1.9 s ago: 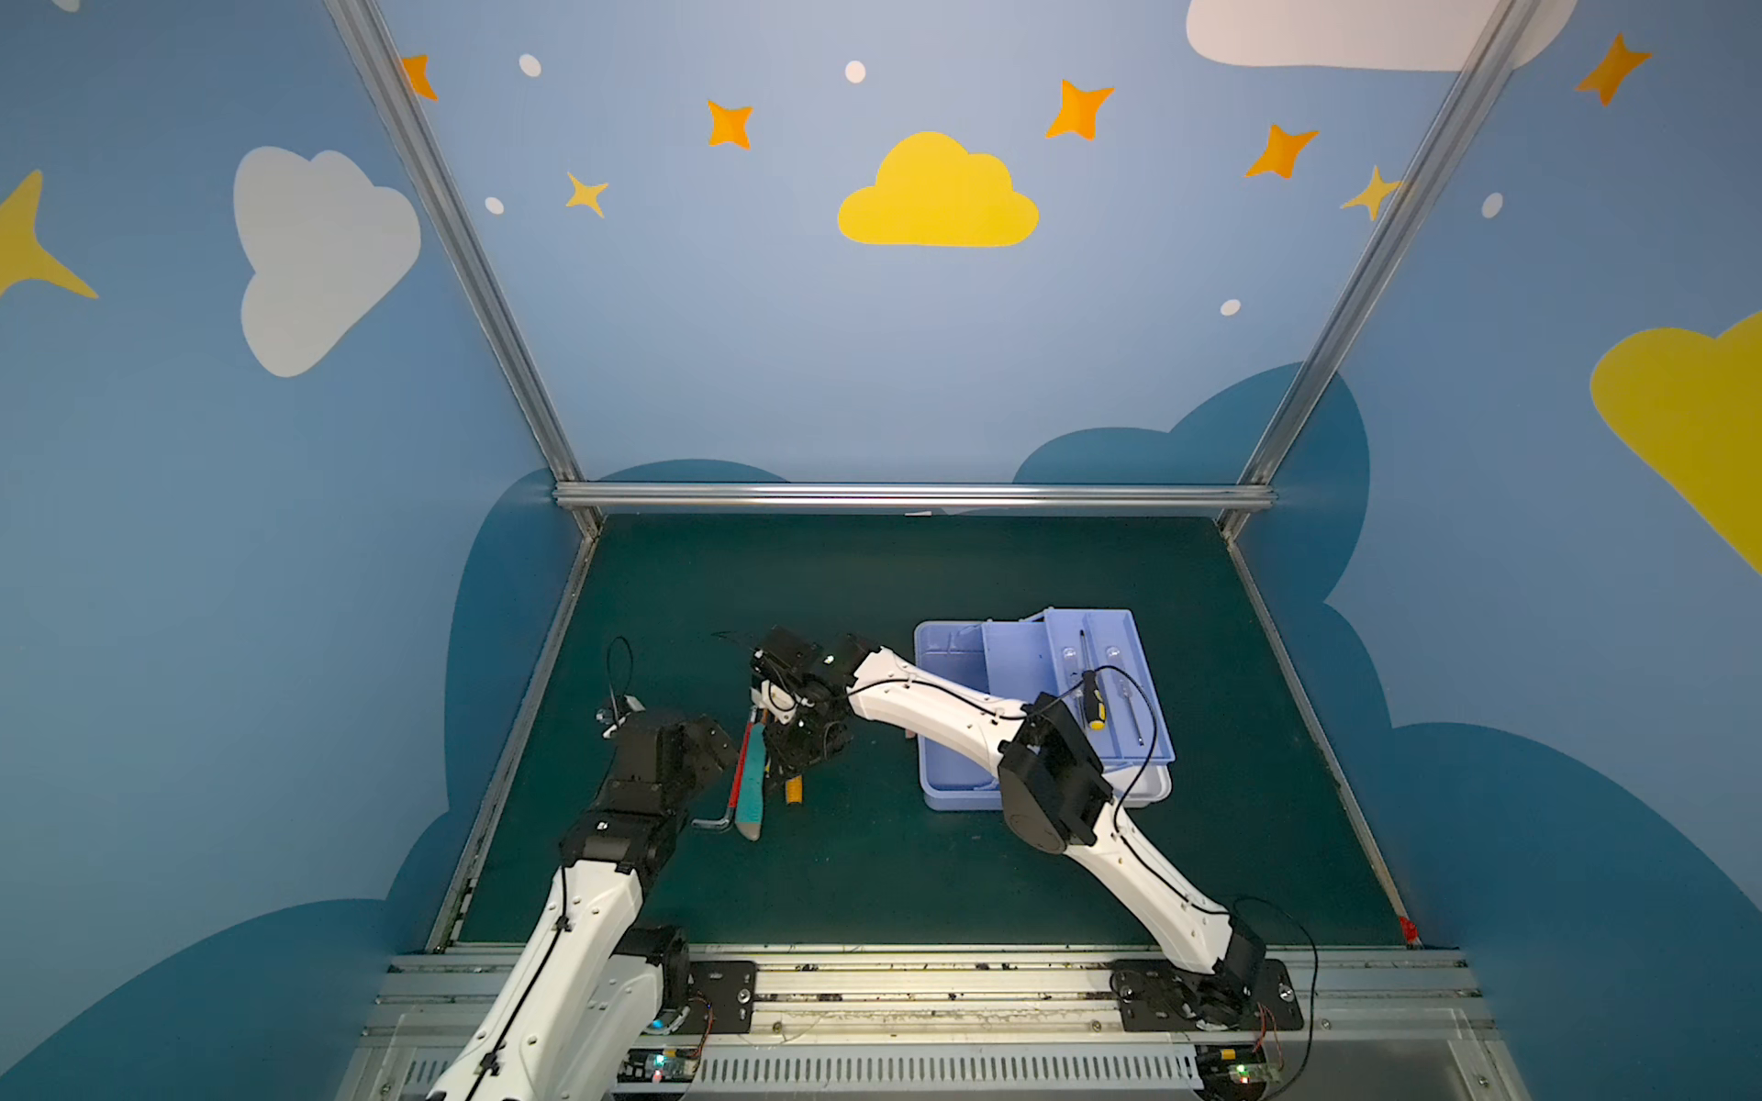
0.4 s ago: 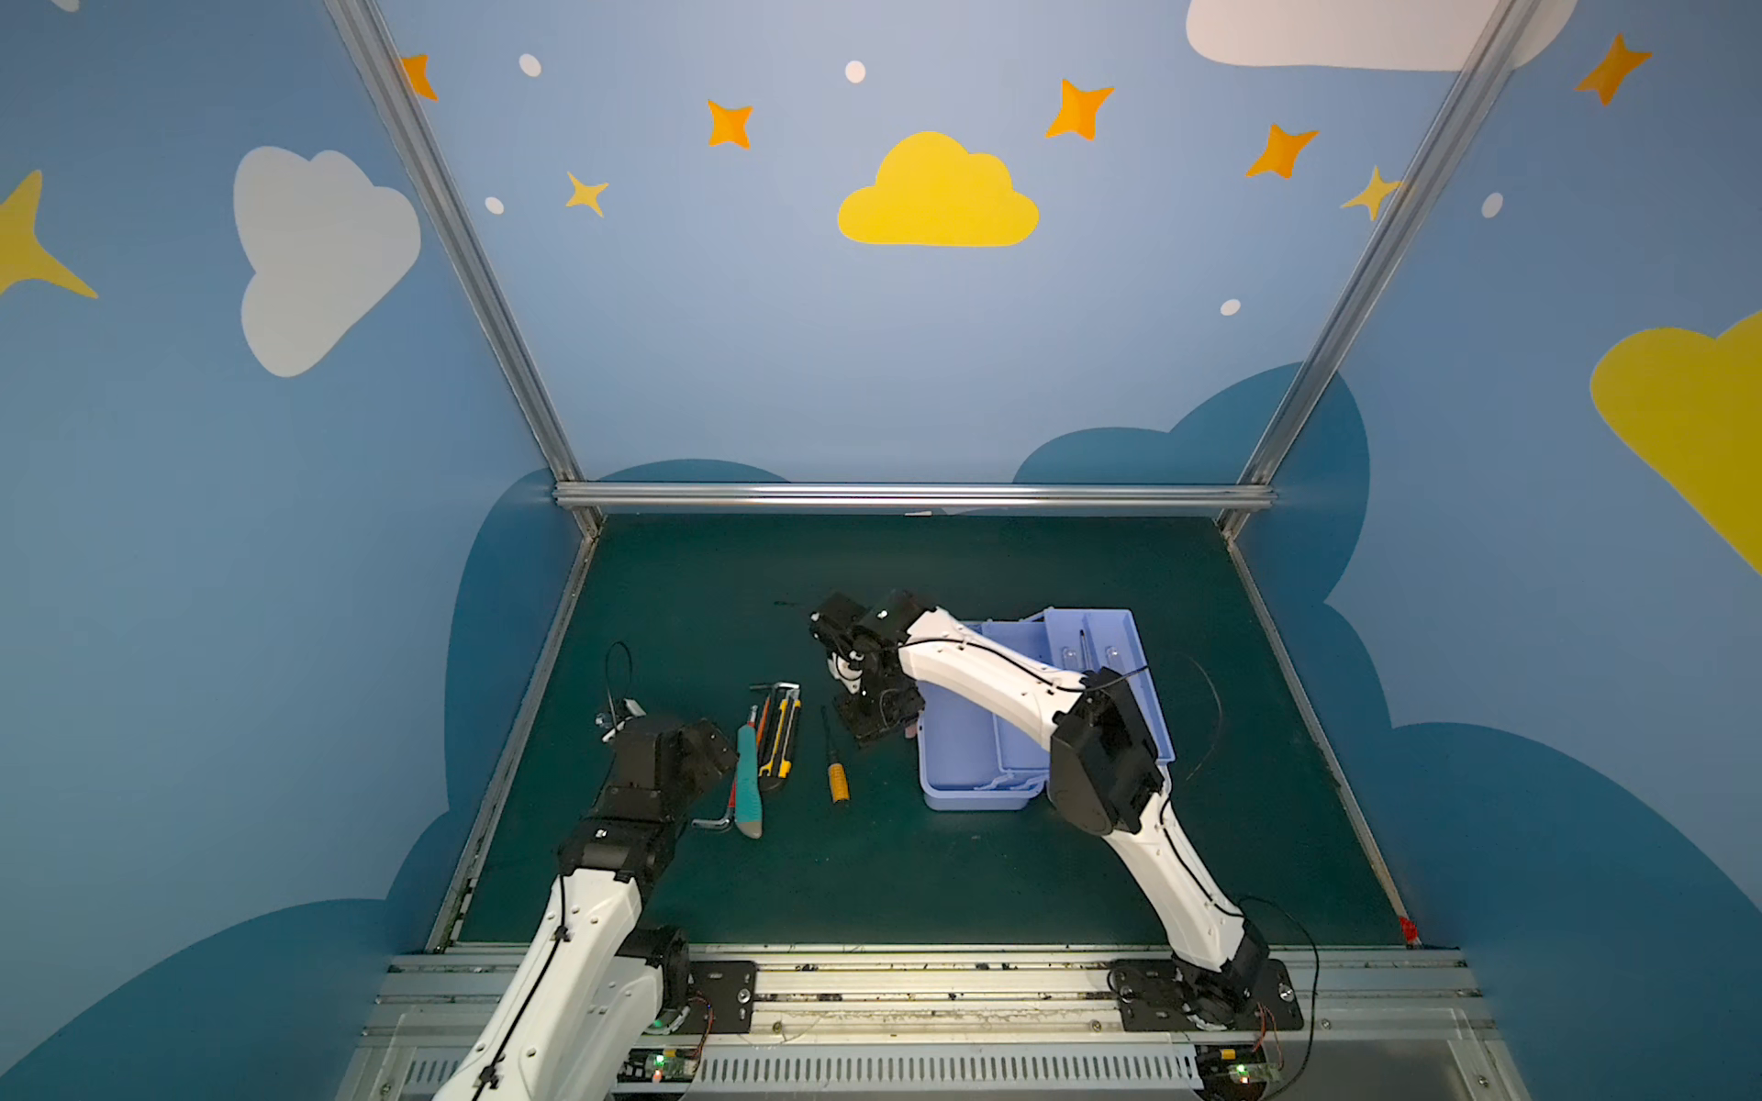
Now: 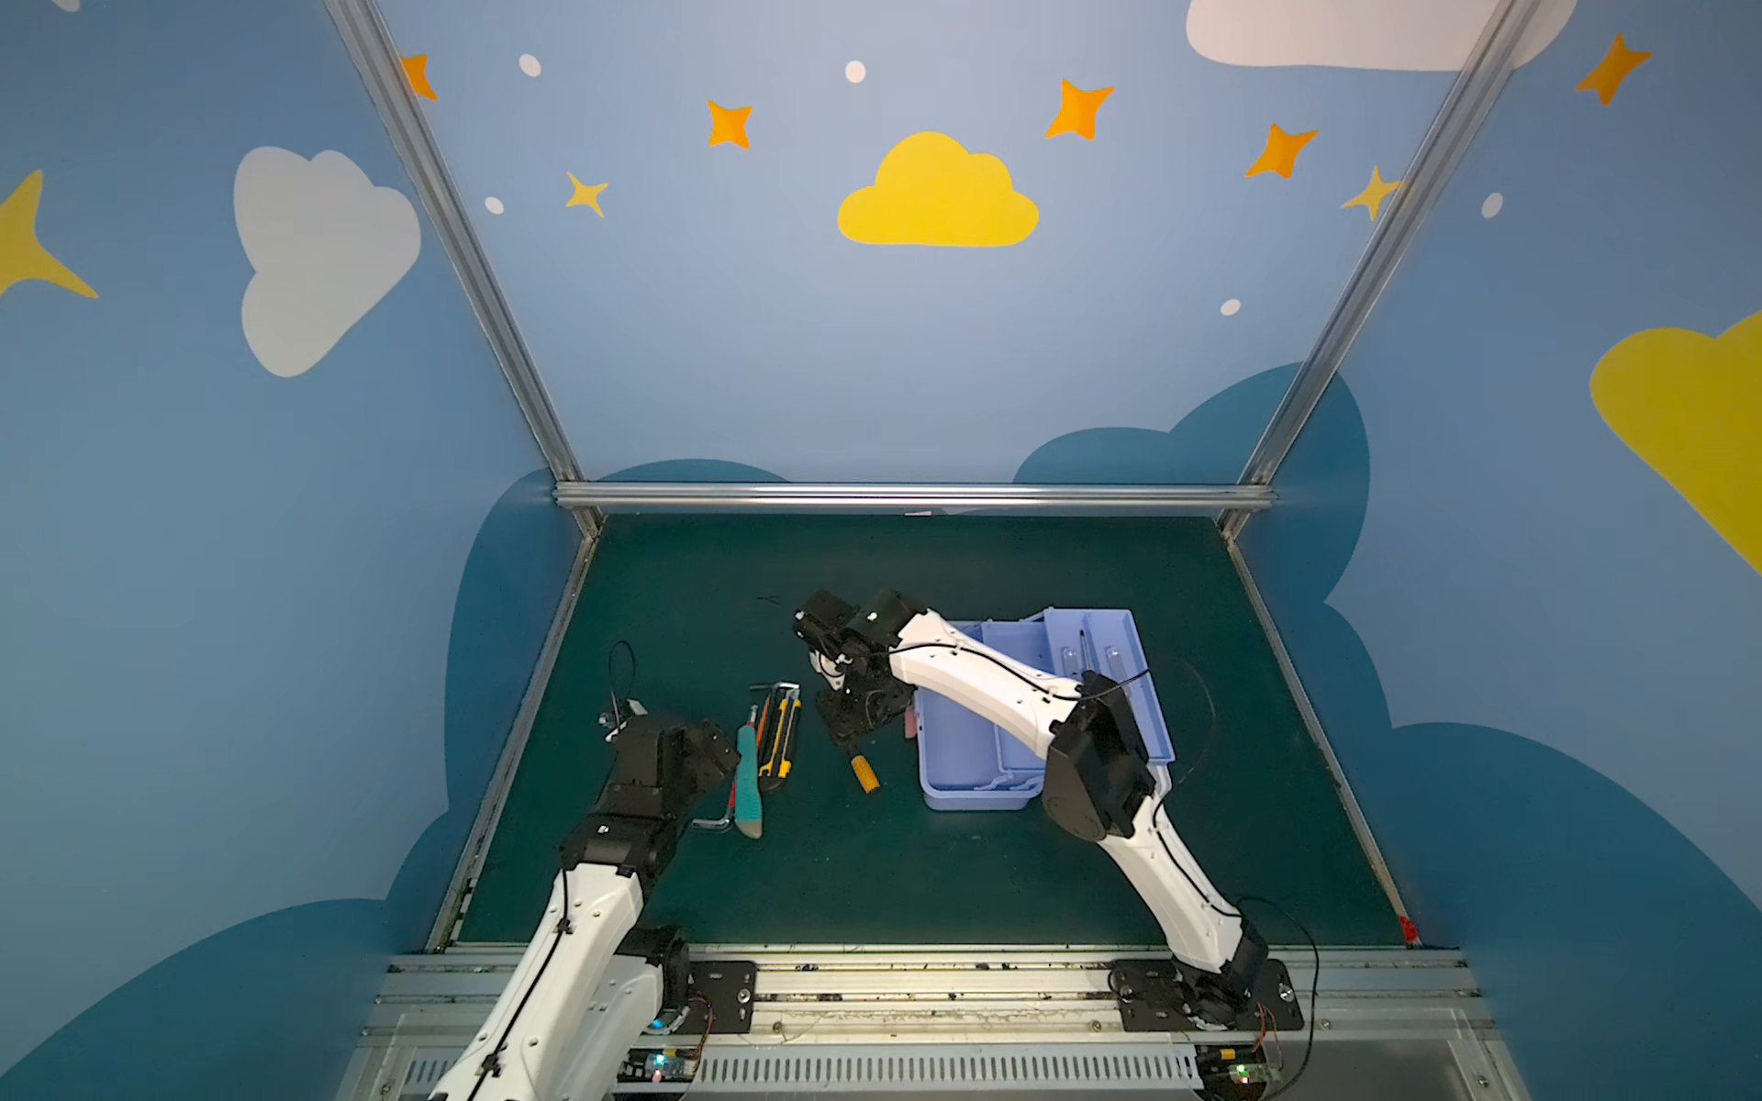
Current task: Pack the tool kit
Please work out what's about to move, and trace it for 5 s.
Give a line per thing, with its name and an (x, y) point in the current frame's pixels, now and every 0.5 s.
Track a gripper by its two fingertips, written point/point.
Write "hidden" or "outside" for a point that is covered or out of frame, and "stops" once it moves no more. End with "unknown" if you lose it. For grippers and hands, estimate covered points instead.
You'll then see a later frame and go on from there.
orange-handled screwdriver: (854, 751) (870, 740) (872, 738) (886, 718) (1028, 650) (1109, 661) (1122, 675) stops
right gripper: (840, 746)/(870, 735) (855, 759)/(883, 743) (864, 751)/(883, 738) (877, 730)/(897, 718) (1020, 661)/(1042, 655) (1099, 670)/(1121, 665) (1084, 681)/(1114, 675) (960, 681)/(990, 676) (794, 744)/(819, 738) stops

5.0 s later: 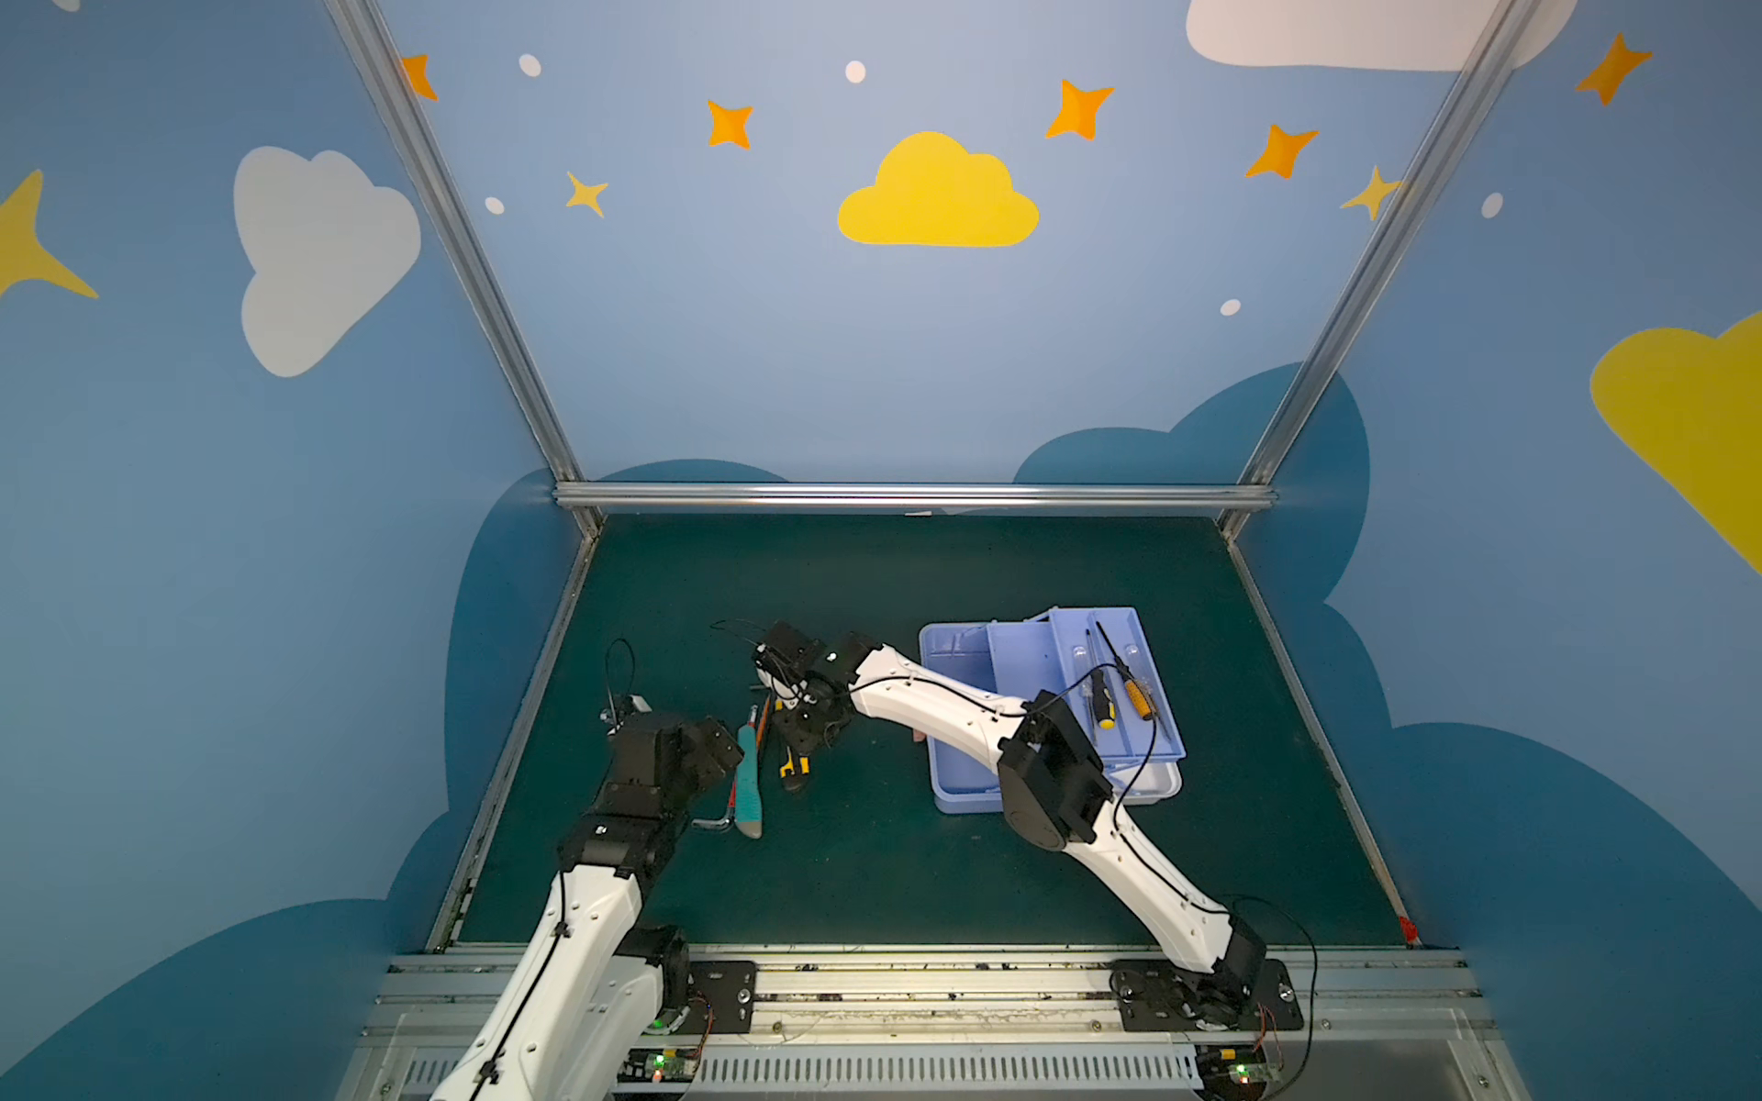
yellow and black utility knife: (790, 743) (790, 743) (796, 740) (841, 720) (881, 738) (886, 738) (886, 738) (897, 727) (922, 701) (947, 674) (979, 689)
right gripper: (785, 754)/(809, 749) (790, 740)/(815, 735) (798, 738)/(823, 729) (838, 716)/(863, 708) (887, 705)/(919, 696) (862, 721)/(898, 710) (868, 748)/(903, 736) (883, 742)/(913, 730) (910, 712)/(937, 703) (936, 683)/(961, 677) (951, 677)/(981, 671)

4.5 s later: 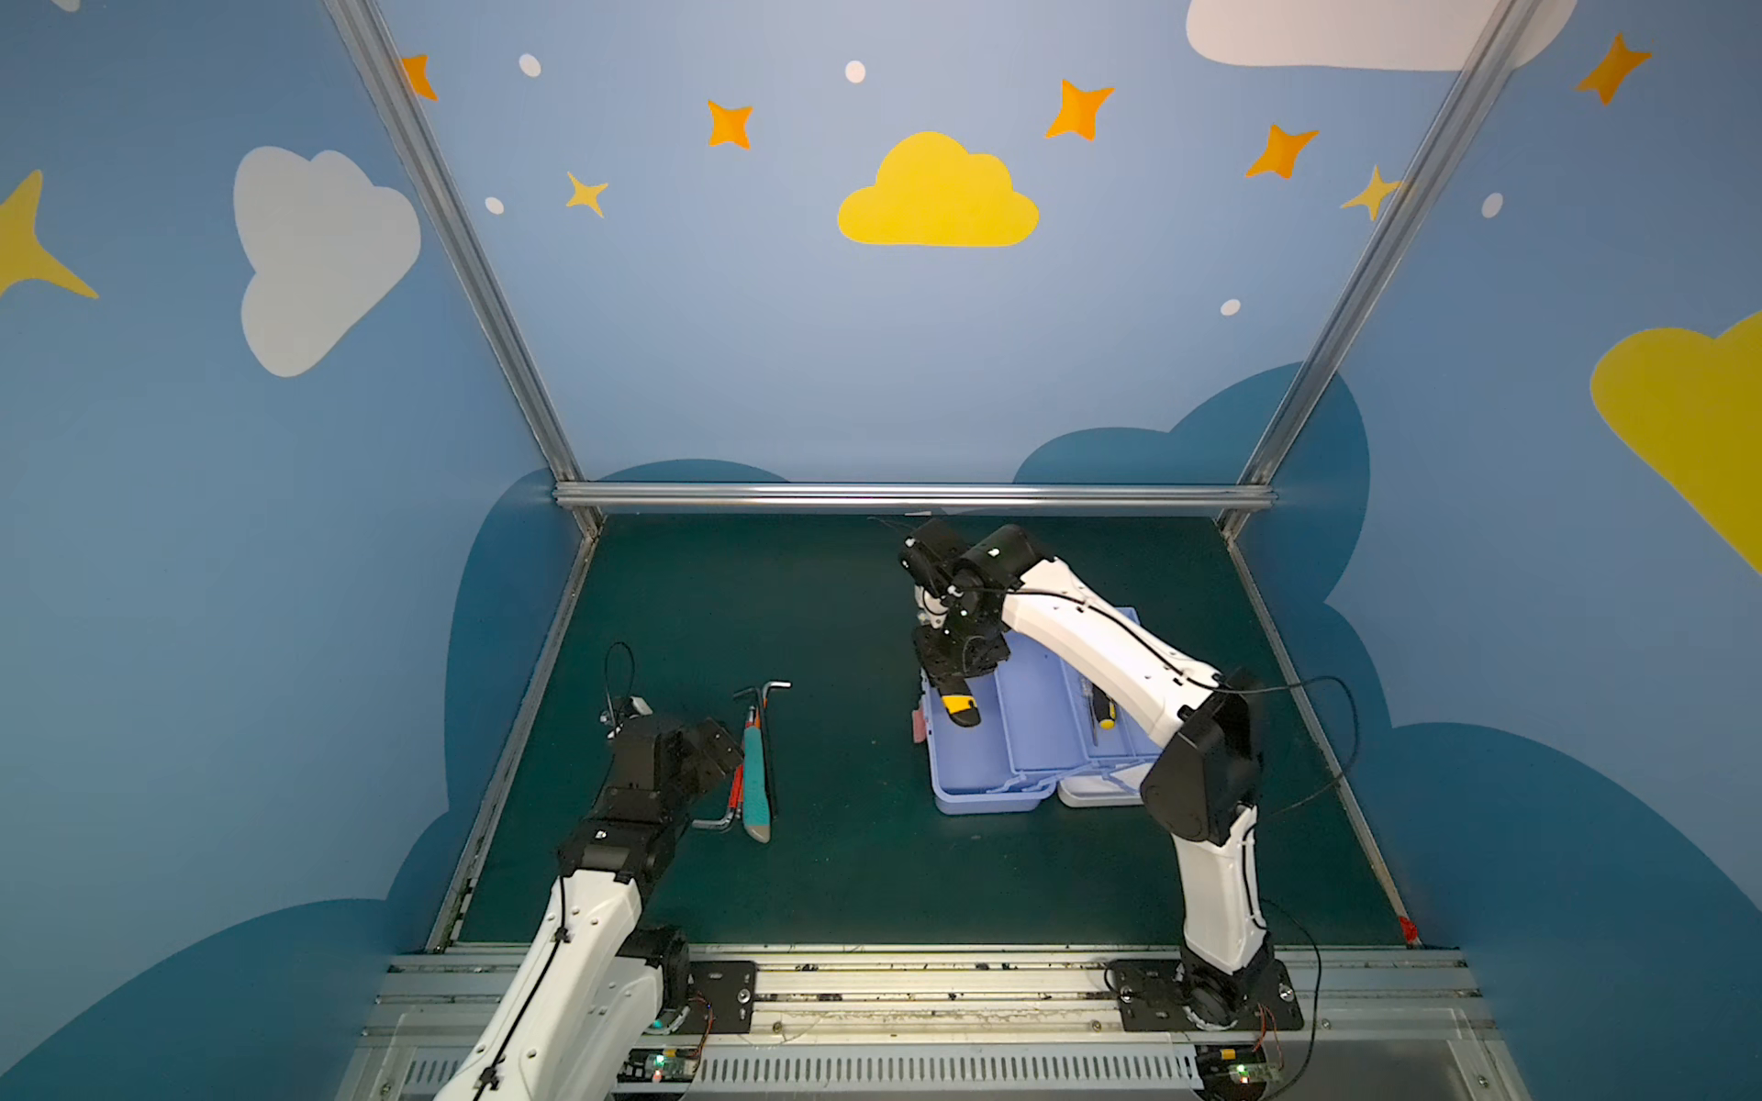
yellow and black utility knife: (947, 674) (979, 689) (1011, 703) stops
black hex key: (763, 749) (763, 749) (763, 749) (763, 749) (763, 749) (764, 748) (771, 743) (782, 740) (818, 727) (840, 688) (920, 693)
right gripper: (936, 683)/(961, 677) (951, 677)/(981, 671) (967, 671)/(1001, 665) (815, 735)/(845, 727) (770, 746)/(794, 739) (755, 737)/(776, 734) (757, 732)/(774, 727) (765, 729)/(782, 724) (807, 718)/(823, 713) (834, 688)/(851, 683) (919, 690)/(936, 687)

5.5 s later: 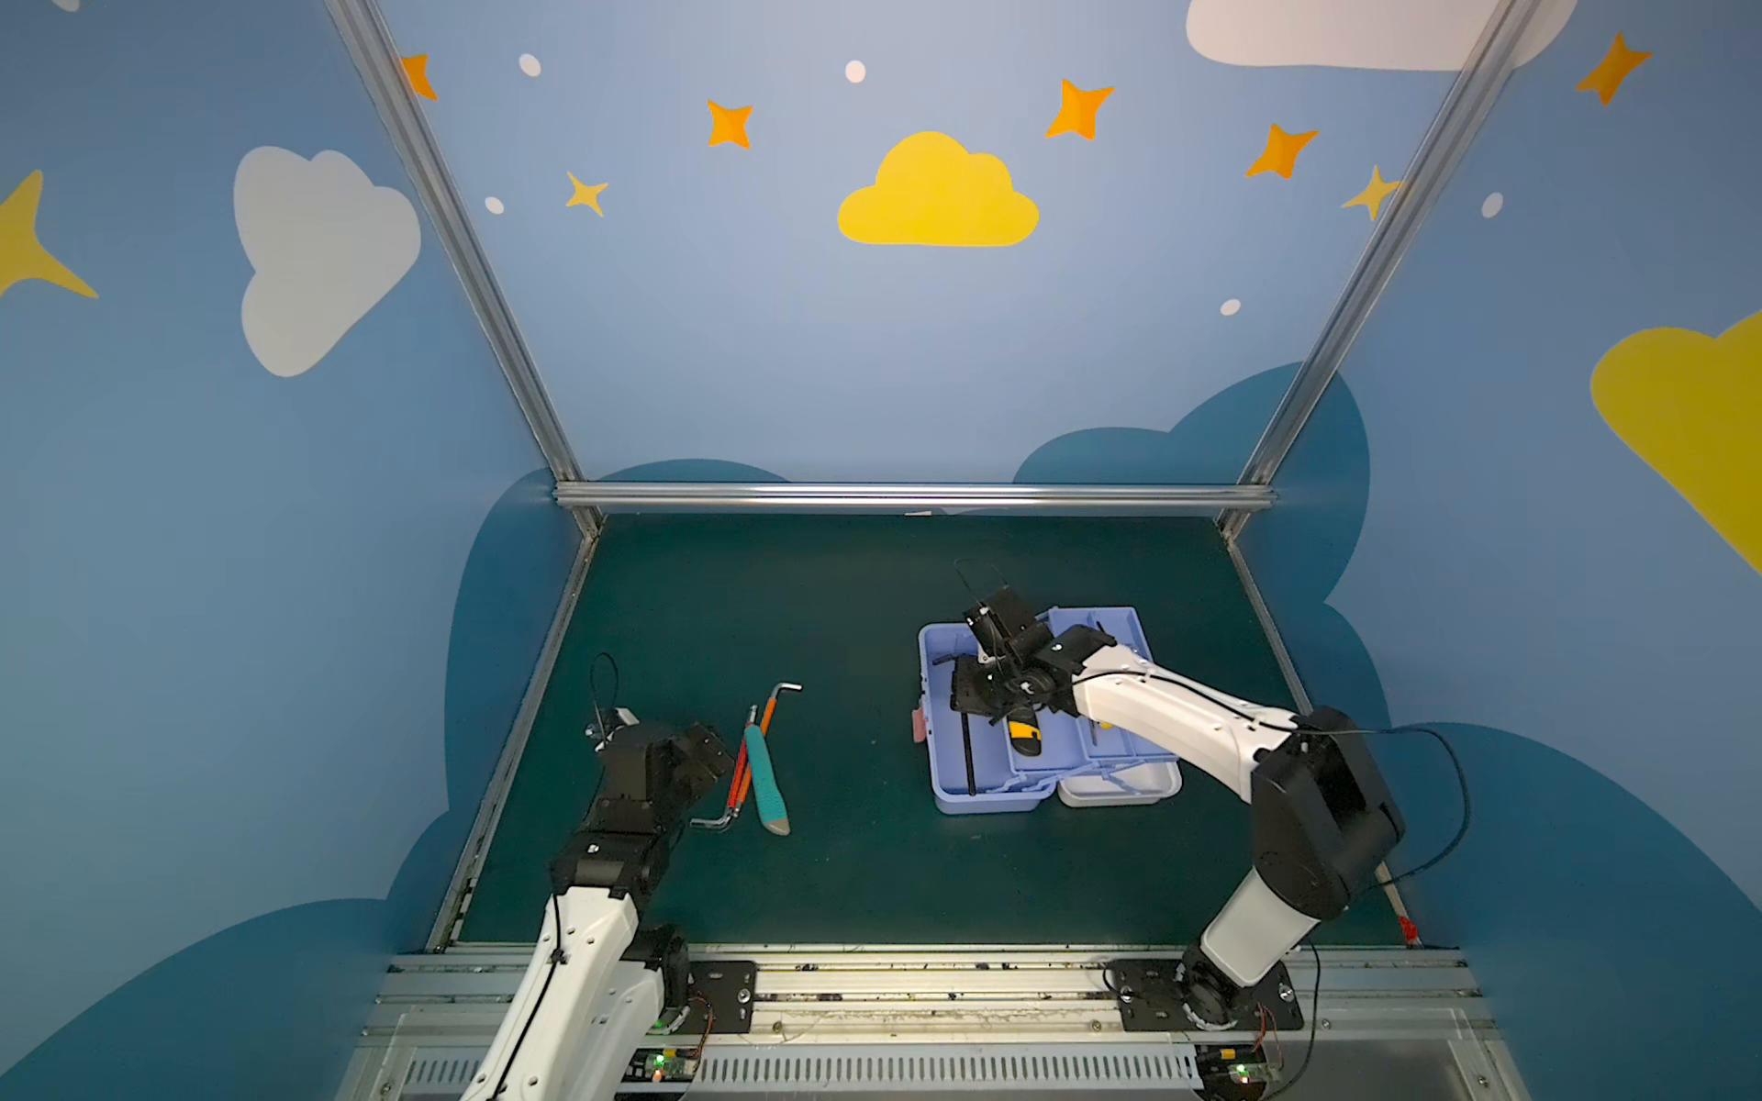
teal utility knife: (765, 782) (765, 782) (765, 782) (765, 782) (765, 782) (768, 780) (782, 774) (805, 754) (876, 717) (987, 701) (1038, 700)
left gripper: (730, 754)/(721, 773) (727, 754)/(719, 773) (720, 755)/(711, 777) (706, 762)/(697, 784) (701, 768)/(693, 790) (705, 767)/(697, 789) (708, 764)/(700, 786) (719, 757)/(711, 779) (744, 747)/(735, 769) (765, 738)/(757, 760) (773, 737)/(765, 759)
right gripper: (955, 710)/(972, 710) (946, 703)/(967, 703) (902, 689)/(930, 688) (771, 758)/(801, 747) (753, 782)/(786, 771) (752, 789)/(784, 777) (765, 784)/(793, 770) (789, 763)/(813, 747) (862, 721)/(885, 709) (973, 699)/(997, 693) (1024, 696)/(1049, 692)

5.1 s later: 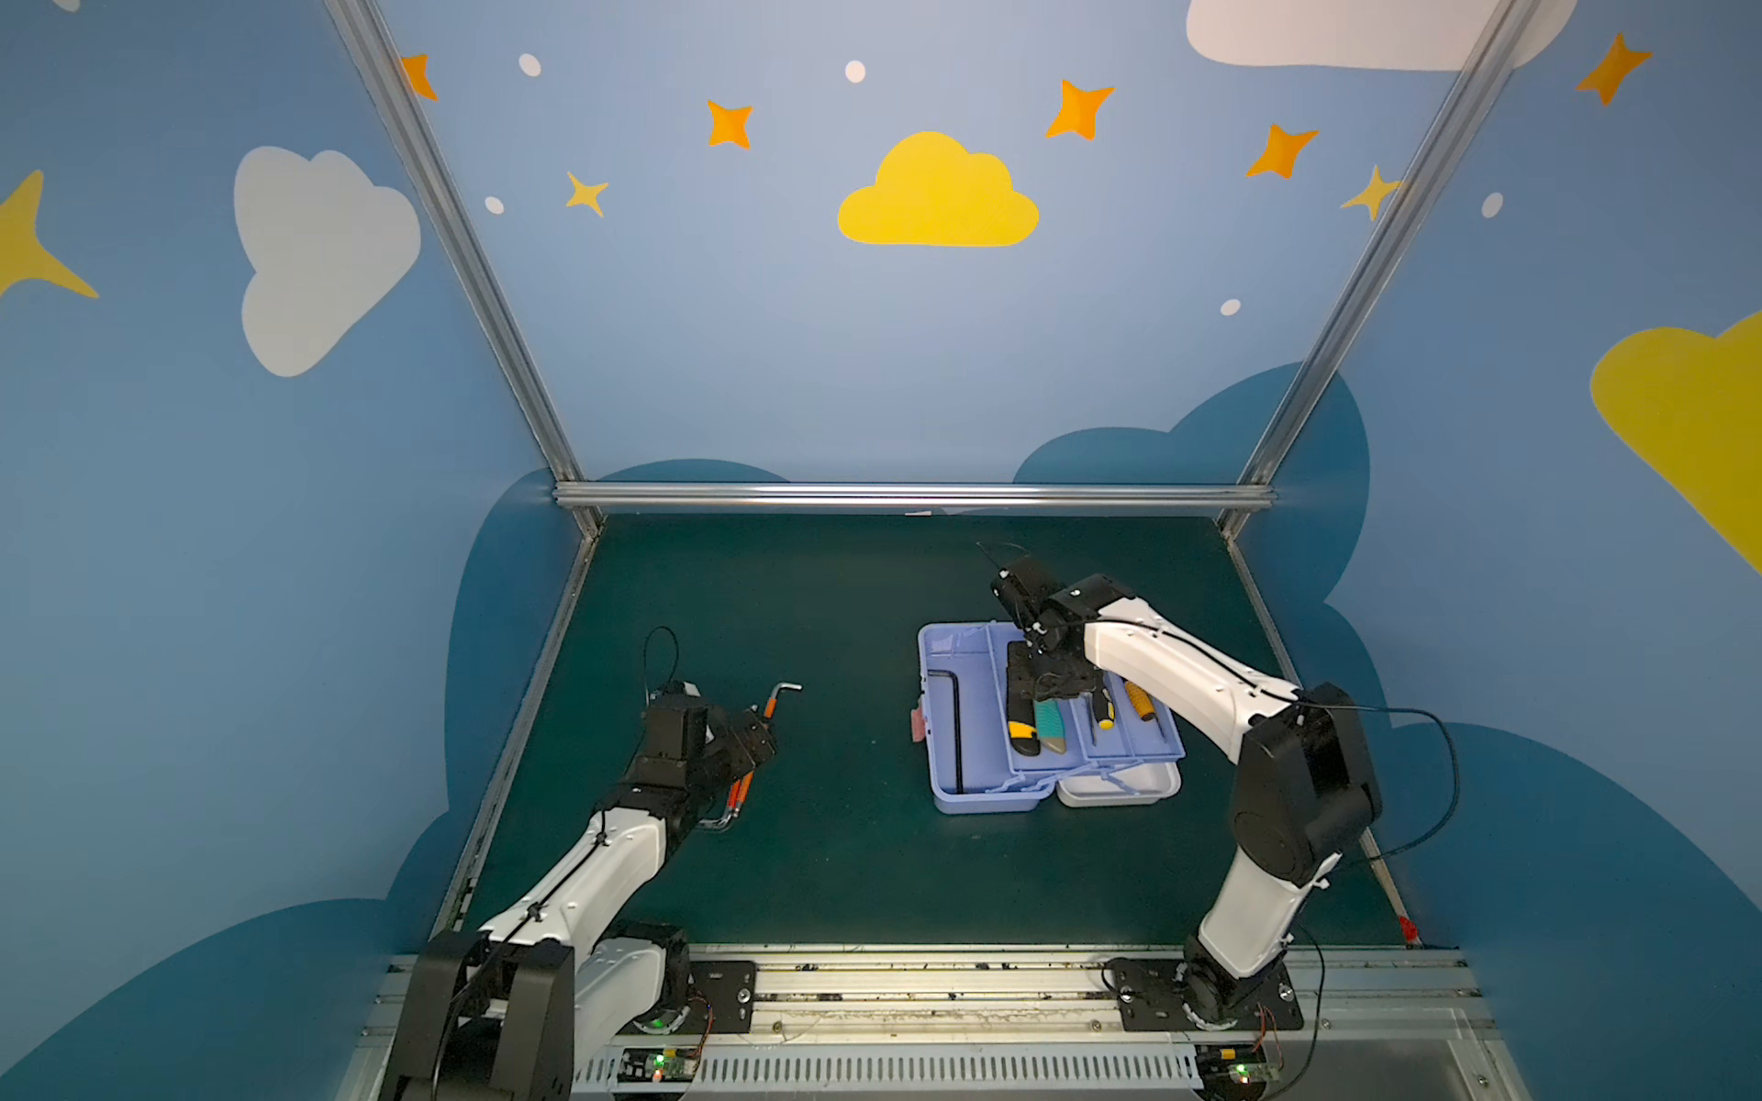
orange hex key: (760, 746) (768, 745) (798, 740) (834, 740) (834, 740) (834, 740) (841, 739) (845, 738) (862, 724) (915, 704) (966, 703)
red hex key: (735, 773) (746, 772) (785, 768) (831, 768) stops
left gripper: (774, 738)/(765, 760) (794, 733)/(786, 755) (831, 727)/(823, 749) (856, 724)/(848, 746) (752, 743)/(741, 765) stops
right gripper: (1032, 696)/(1057, 694) (1014, 690)/(1049, 686) (953, 685)/(986, 680) (900, 691)/(931, 685) (829, 732)/(856, 724) (829, 729)/(854, 721) (830, 736)/(852, 728) (834, 740)/(851, 731) (852, 726)/(867, 716) (904, 701)/(922, 694) (955, 701)/(973, 694)

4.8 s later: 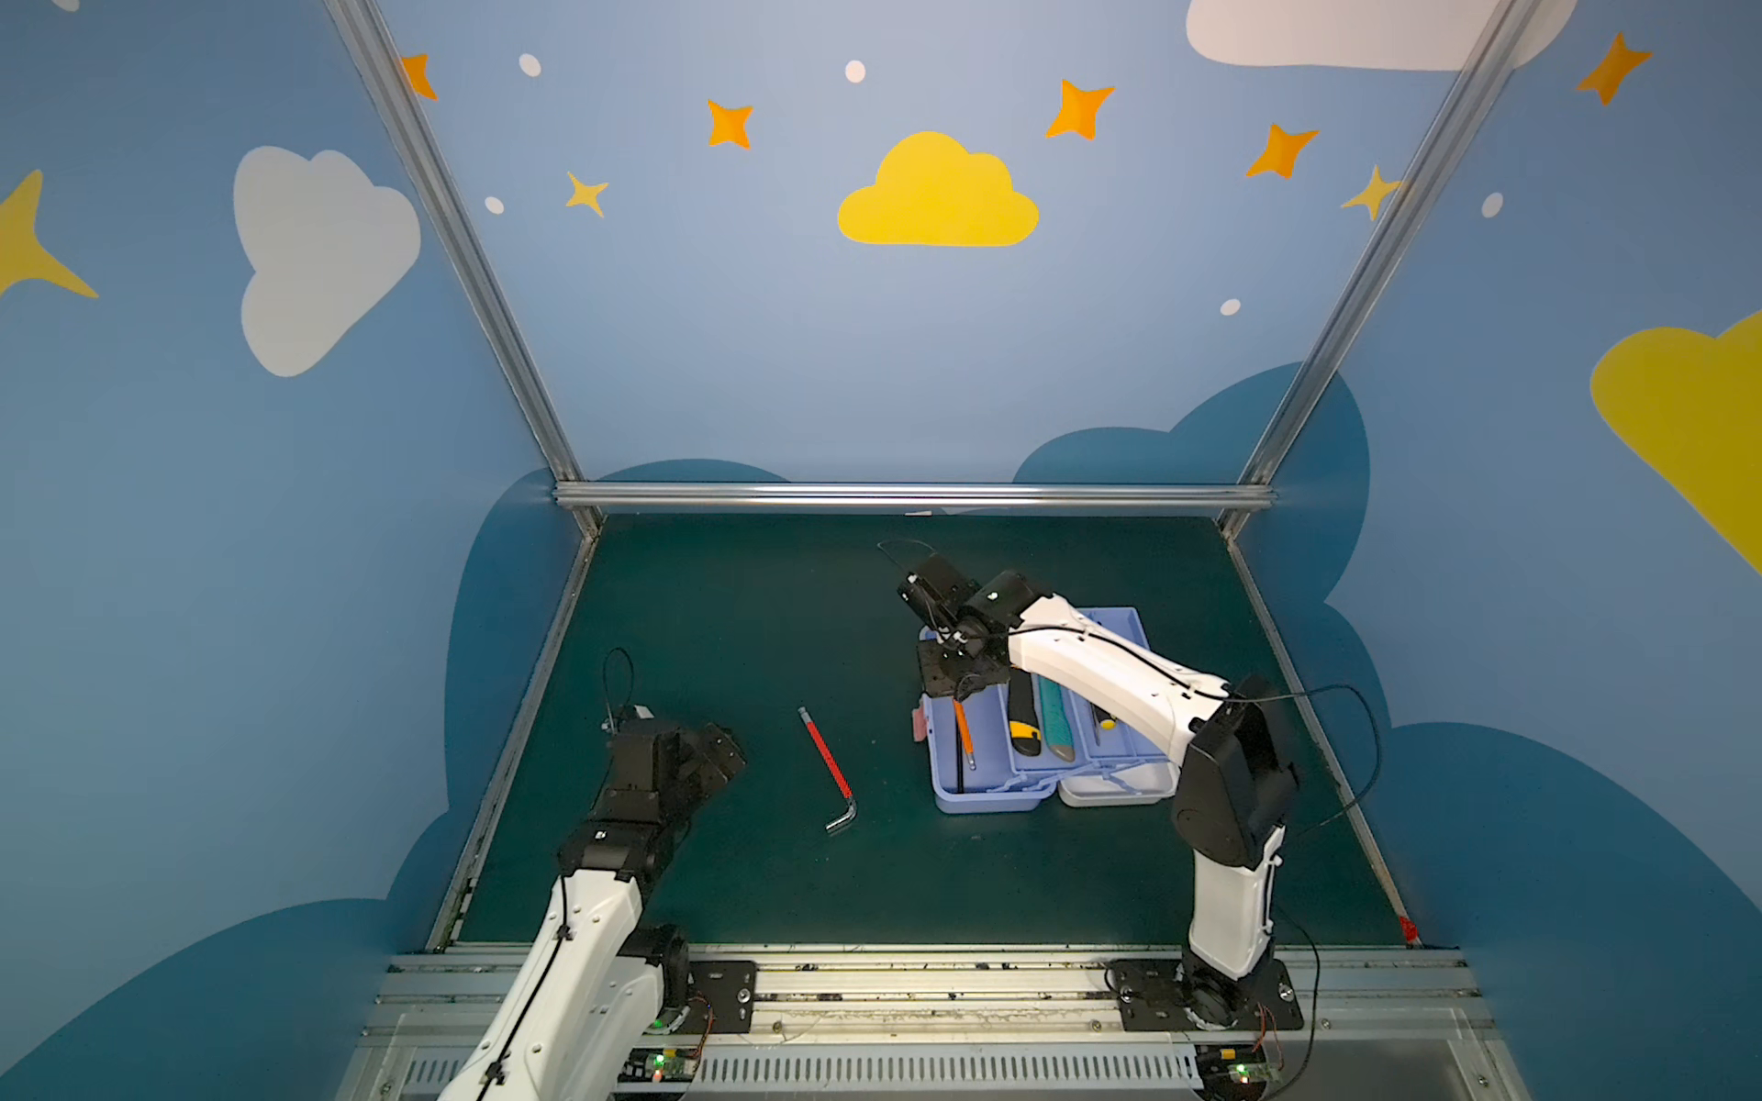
red hex key: (831, 768) (831, 768) (831, 768) (831, 768) (831, 768) (831, 768) (838, 768) (849, 747) (921, 719) (970, 707) (974, 711)
left gripper: (743, 751)/(732, 773) (743, 751)/(732, 773) (743, 751)/(732, 773) (740, 753)/(729, 775) (733, 754)/(722, 776) (727, 754)/(716, 776) (728, 754)/(717, 776) (734, 752)/(723, 774) (750, 748)/(739, 770) (772, 745)/(761, 767) (802, 744)/(791, 766)
right gripper: (947, 696)/(966, 691) (964, 706)/(981, 698) (966, 711)/(986, 705) (953, 710)/(978, 704) (865, 729)/(893, 720) (814, 766)/(842, 755) (823, 769)/(844, 758) (835, 747)/(851, 736) (908, 716)/(927, 708) (959, 702)/(979, 696) (963, 708)/(982, 703)

